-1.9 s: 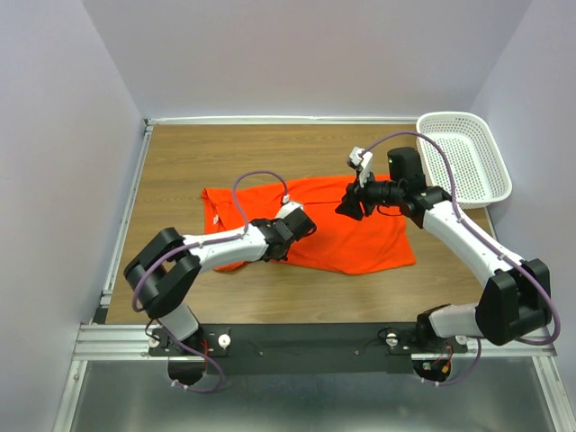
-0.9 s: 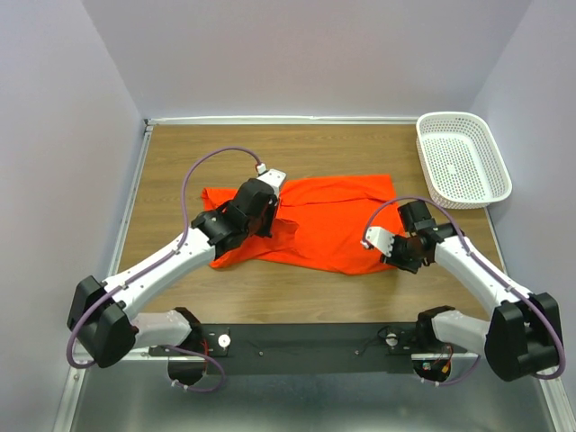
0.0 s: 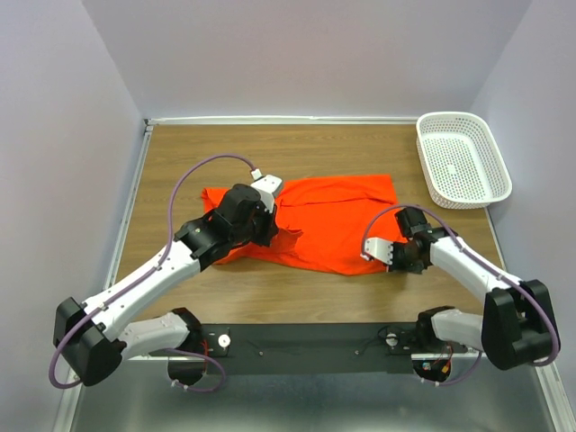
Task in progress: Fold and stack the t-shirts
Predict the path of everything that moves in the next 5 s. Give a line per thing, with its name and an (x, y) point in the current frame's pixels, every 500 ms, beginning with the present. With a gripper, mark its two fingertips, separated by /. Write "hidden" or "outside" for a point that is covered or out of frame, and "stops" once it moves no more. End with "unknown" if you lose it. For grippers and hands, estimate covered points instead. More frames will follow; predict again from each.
robot's left gripper: (278, 231)/(278, 231) (274, 249)/(274, 249) (272, 251)/(272, 251) (272, 251)/(272, 251) (271, 251)/(271, 251) (268, 248)/(268, 248) (255, 234)/(255, 234) (247, 220)/(247, 220) (246, 215)/(246, 215) (244, 209)/(244, 209) (245, 200)/(245, 200)
robot's right gripper: (407, 267)/(407, 267) (407, 253)/(407, 253) (407, 276)/(408, 256) (412, 260)/(412, 260) (408, 253)/(408, 253) (406, 243)/(406, 243) (409, 242)/(409, 242) (407, 233)/(407, 233) (404, 224)/(404, 224) stops

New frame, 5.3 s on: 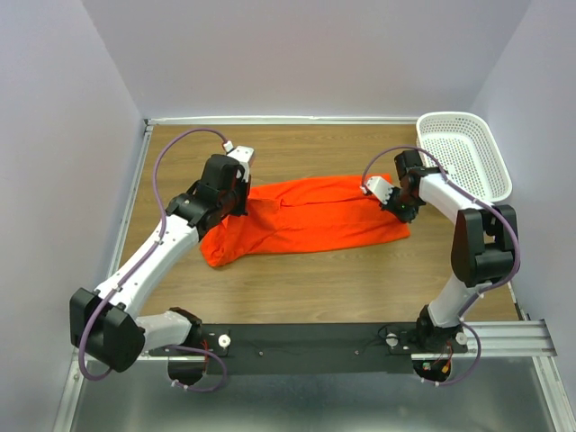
robot's left gripper: (246, 201)/(246, 201) (249, 191)/(249, 191) (259, 191)/(259, 191) (265, 187)/(265, 187) (269, 188)/(269, 188) (275, 184)/(275, 184) (277, 183)/(277, 183) (262, 171)/(273, 177) (234, 144)/(258, 149) (198, 177)/(231, 181) (195, 190)/(228, 193)
robot's right gripper: (403, 221)/(403, 221) (402, 221)/(402, 221) (402, 221)/(402, 221) (402, 222)/(402, 222) (402, 222)/(402, 222) (402, 222)/(402, 222) (402, 223)/(402, 223) (402, 223)/(402, 223) (398, 231)/(405, 215) (385, 205)/(399, 182) (328, 211)/(330, 206)

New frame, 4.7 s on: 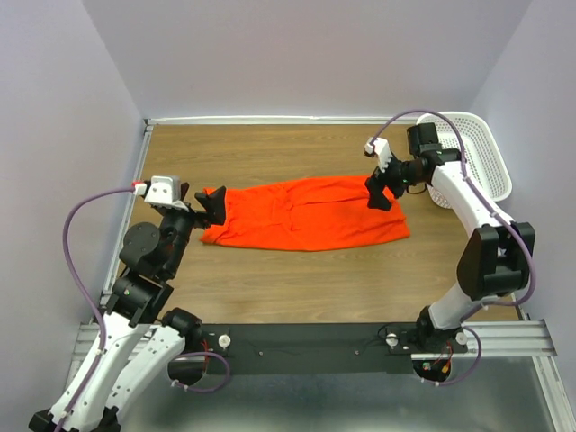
robot's left gripper: (190, 183)/(224, 186) (193, 190)/(226, 193) (191, 190)/(224, 193) (191, 191)/(223, 193) (191, 191)/(224, 193) (191, 191)/(223, 193) (191, 191)/(223, 193) (191, 191)/(223, 193) (191, 191)/(223, 193) (198, 190)/(229, 194) (222, 205)/(248, 208)
robot's right gripper: (367, 206)/(379, 184) (314, 214)/(316, 207) (294, 210)/(297, 205) (286, 210)/(289, 205) (289, 210)/(293, 202) (285, 209)/(288, 202) (287, 207)/(287, 207) (296, 195)/(296, 195) (301, 205)/(307, 198) (310, 198)/(313, 193) (326, 205)/(337, 184)

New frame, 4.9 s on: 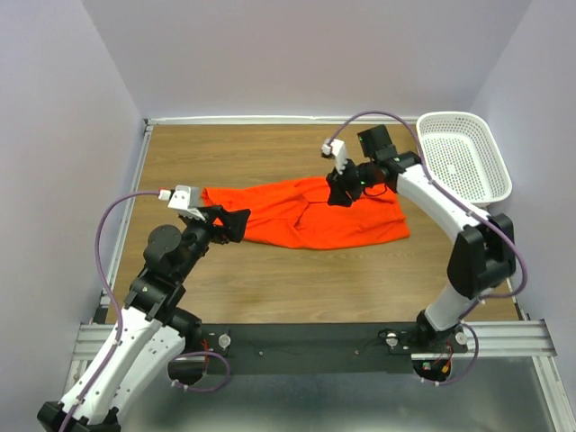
robot's left gripper: (222, 205)/(248, 209) (222, 203)/(247, 206) (218, 201)/(244, 202) (217, 199)/(244, 200) (219, 193)/(245, 194) (205, 191)/(233, 190) stops
robot's right gripper: (326, 204)/(332, 192) (313, 185)/(327, 163) (304, 186)/(319, 166) (297, 198)/(304, 176) (295, 181)/(308, 162) (318, 160)/(343, 150) (302, 179)/(322, 163) (292, 191)/(303, 174) (297, 206)/(308, 190) (308, 201)/(322, 184) (314, 186)/(331, 168)

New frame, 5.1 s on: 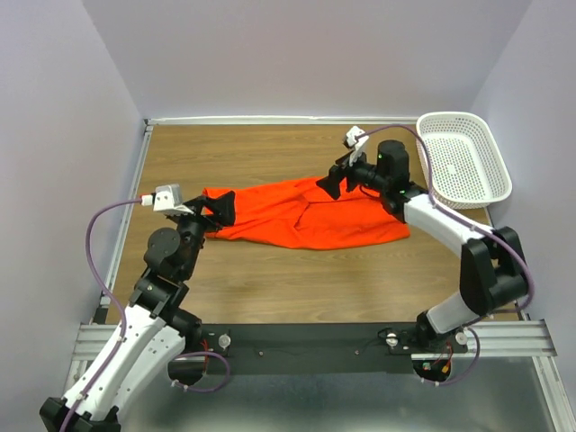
orange t-shirt: (309, 212) (309, 212) (309, 212) (309, 212) (309, 212) (307, 211) (299, 203) (290, 190) stops
robot's left gripper: (204, 195)/(231, 191) (195, 210)/(215, 192) (190, 204)/(207, 190) (202, 202)/(215, 194) (205, 190)/(209, 187) (208, 189)/(208, 189) (208, 159)/(208, 159) (206, 114)/(213, 110) (165, 107)/(183, 98) (163, 182)/(184, 176) (165, 189)/(187, 184)
robot's right gripper: (317, 181)/(335, 163) (333, 182)/(351, 164) (332, 191)/(348, 174) (333, 194)/(349, 177) (338, 192)/(353, 174) (343, 191)/(358, 172) (346, 190)/(360, 172) (345, 202)/(358, 183) (319, 253)/(320, 225) (299, 240)/(304, 221) (303, 226)/(304, 224)

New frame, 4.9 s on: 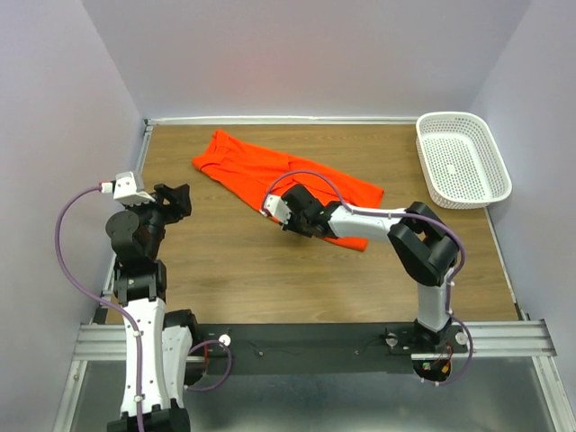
orange t-shirt: (289, 189) (289, 206) (286, 243) (286, 243) (286, 243) (285, 242) (275, 222) stops
robot's left gripper: (165, 189)/(187, 184) (173, 190)/(194, 186) (198, 210)/(214, 202) (214, 187)/(226, 180) (209, 185)/(221, 179) (209, 181)/(210, 181) (225, 149)/(225, 149) (219, 139)/(222, 137) (201, 147)/(214, 142) (202, 160)/(214, 155) (205, 177)/(218, 172)
robot's right gripper: (302, 226)/(304, 222) (298, 246)/(298, 246) (273, 264)/(278, 239) (309, 218)/(319, 198) (309, 219)/(318, 200) (312, 216)/(321, 198) (317, 209)/(329, 195) (300, 163)/(314, 160) (286, 158)/(297, 160) (277, 154)/(287, 158) (282, 161)/(290, 163)

